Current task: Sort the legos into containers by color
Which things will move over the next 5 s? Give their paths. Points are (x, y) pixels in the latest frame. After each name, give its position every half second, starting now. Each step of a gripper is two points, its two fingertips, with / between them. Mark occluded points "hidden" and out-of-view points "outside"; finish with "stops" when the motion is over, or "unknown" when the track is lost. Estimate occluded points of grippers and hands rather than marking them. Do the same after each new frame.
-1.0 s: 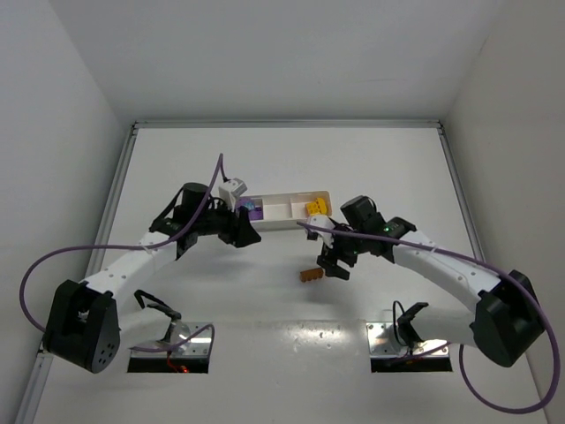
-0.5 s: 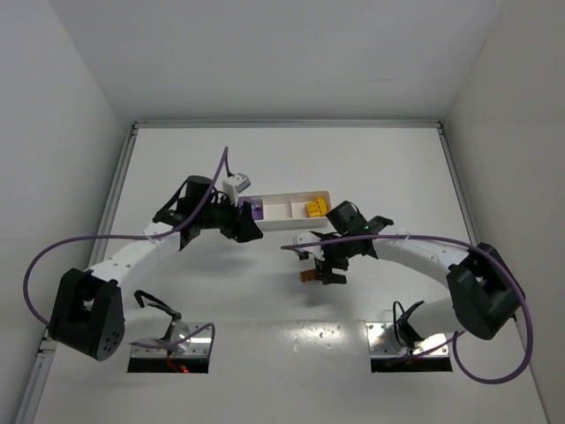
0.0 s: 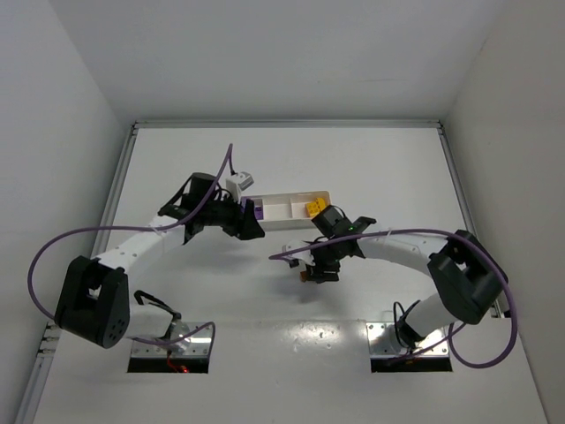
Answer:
brown lego plate: (311, 276) (308, 272) (293, 239) (283, 223) (278, 218) (274, 223) (273, 223) (271, 227) (269, 234) (269, 238) (271, 241)
brown lego plate: (312, 274) (308, 270) (293, 237) (285, 221) (280, 217) (275, 221) (275, 222) (272, 225) (269, 230) (269, 234) (271, 236)
robot's left gripper: (254, 227)/(265, 234) (255, 227)/(265, 234) (262, 230)/(271, 231) (266, 222)/(275, 220) (267, 219)/(276, 216) (269, 215)/(273, 213) (269, 214)/(272, 212) (266, 219)/(269, 218) (264, 222)/(265, 223) (265, 225)/(265, 227) (268, 228)/(268, 230)
robot's right gripper: (317, 282)/(312, 264) (313, 276)/(312, 270) (298, 243)/(301, 238) (284, 222)/(289, 218) (278, 224)/(282, 220) (274, 227)/(278, 223) (275, 223)/(279, 219) (267, 245)/(280, 221) (293, 251)/(294, 232) (287, 249)/(284, 240) (277, 237)/(278, 229)

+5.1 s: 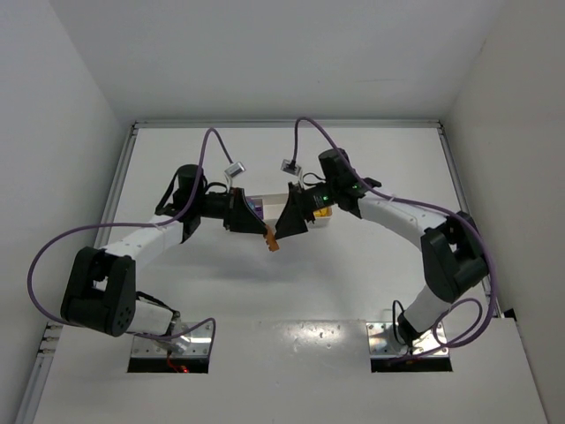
brown lego plate: (271, 241) (272, 242) (274, 242) (272, 242) (270, 232) (273, 220) (276, 212) stops
brown lego plate: (271, 237) (272, 238) (274, 238) (287, 225) (297, 218) (303, 211) (308, 205) (304, 207) (278, 208) stops
robot's left gripper: (268, 229)/(268, 230) (269, 229)/(268, 231) (269, 229)/(269, 231) (269, 232)/(269, 234) (261, 215)/(266, 218) (261, 202)/(268, 204) (270, 204)/(280, 207) (264, 176)/(282, 183) (206, 162)/(229, 163) (210, 173)/(232, 173) (213, 179)/(235, 180)
robot's right gripper: (275, 236)/(275, 227) (269, 238)/(268, 231) (270, 236)/(270, 232) (288, 221)/(288, 217) (294, 214)/(296, 210) (306, 203)/(310, 199) (307, 202)/(312, 199) (299, 205)/(304, 203) (276, 207)/(281, 204) (273, 207)/(278, 204) (276, 197)/(290, 188)

